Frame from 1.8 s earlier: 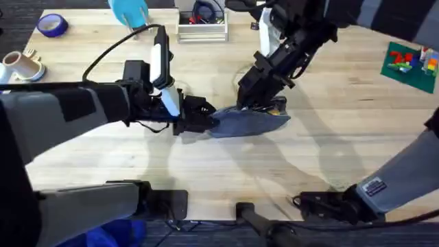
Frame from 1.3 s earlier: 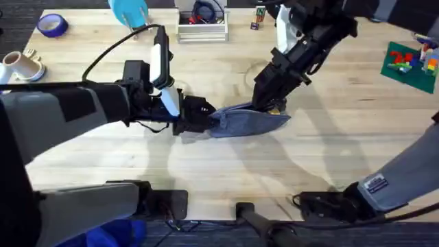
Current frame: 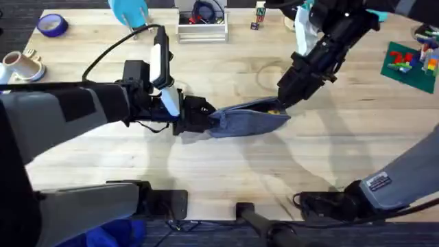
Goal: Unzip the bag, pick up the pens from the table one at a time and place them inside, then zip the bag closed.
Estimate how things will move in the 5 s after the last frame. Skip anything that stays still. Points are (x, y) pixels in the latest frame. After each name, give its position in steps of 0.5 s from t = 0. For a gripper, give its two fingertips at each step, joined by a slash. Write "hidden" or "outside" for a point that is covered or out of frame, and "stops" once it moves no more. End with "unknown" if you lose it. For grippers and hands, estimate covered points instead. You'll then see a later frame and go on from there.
robot's right gripper: (278, 105)/(278, 105) (284, 99)/(286, 99) (280, 89)/(309, 90) (252, 106)/(290, 93) (233, 116)/(277, 101) (229, 121)/(276, 107) (223, 126)/(262, 114) (220, 133)/(254, 117) (215, 133)/(246, 115) (208, 132)/(240, 118) (201, 129)/(233, 116)

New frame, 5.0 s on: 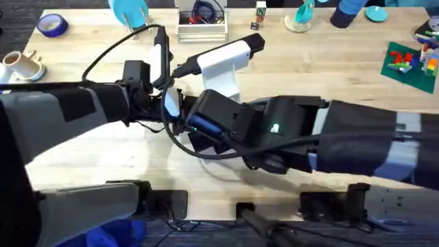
robot's right gripper: (201, 129)/(233, 116) (207, 127)/(221, 121) (217, 122)/(217, 122) (224, 123)/(224, 123) (221, 115)/(221, 115) (220, 110)/(220, 110) (222, 107)/(222, 107) (231, 106)/(231, 106) (237, 100)/(237, 100) (249, 100)/(249, 100) (252, 99)/(252, 99)

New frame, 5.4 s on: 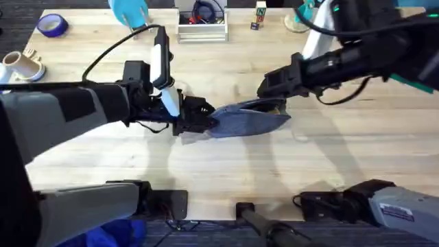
robot's right gripper: (256, 92)/(256, 92) (268, 93)/(268, 93) (281, 100)/(281, 100) (281, 107)/(289, 99) (271, 113)/(291, 87) (257, 121)/(265, 81) (245, 123)/(248, 83) (240, 132)/(238, 97) (232, 127)/(229, 91) stops

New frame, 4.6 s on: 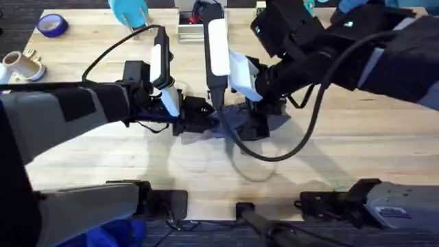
robot's right gripper: (232, 127)/(228, 92) (231, 130)/(227, 96) (227, 128)/(223, 95) (230, 123)/(227, 93) (230, 123)/(227, 93) (228, 108)/(228, 108) (228, 108)/(228, 108) (229, 107)/(229, 106) (233, 109)/(233, 109) (240, 105)/(240, 105) (252, 100)/(252, 100)

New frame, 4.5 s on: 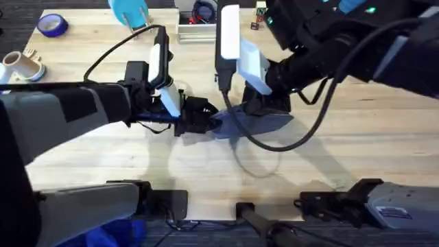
robot's right gripper: (240, 105)/(240, 105) (252, 100)/(252, 100) (265, 95)/(265, 95) (271, 92)/(271, 92) (260, 110)/(272, 81) (249, 107)/(272, 87) (240, 122)/(270, 98) (222, 123)/(260, 106) (208, 127)/(245, 117) (213, 120)/(250, 117) (213, 121)/(250, 118)

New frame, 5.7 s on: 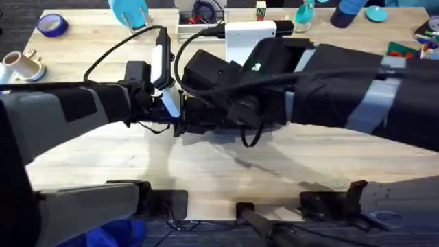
robot's right gripper: (217, 117)/(252, 116) (232, 117)/(234, 117) (231, 118)/(231, 118) (222, 125)/(222, 125) (223, 116)/(223, 116) (221, 114)/(221, 114) (221, 114)/(222, 114) (230, 114)/(230, 114) (239, 109)/(239, 109) (239, 109)/(239, 109) (223, 107)/(248, 111)

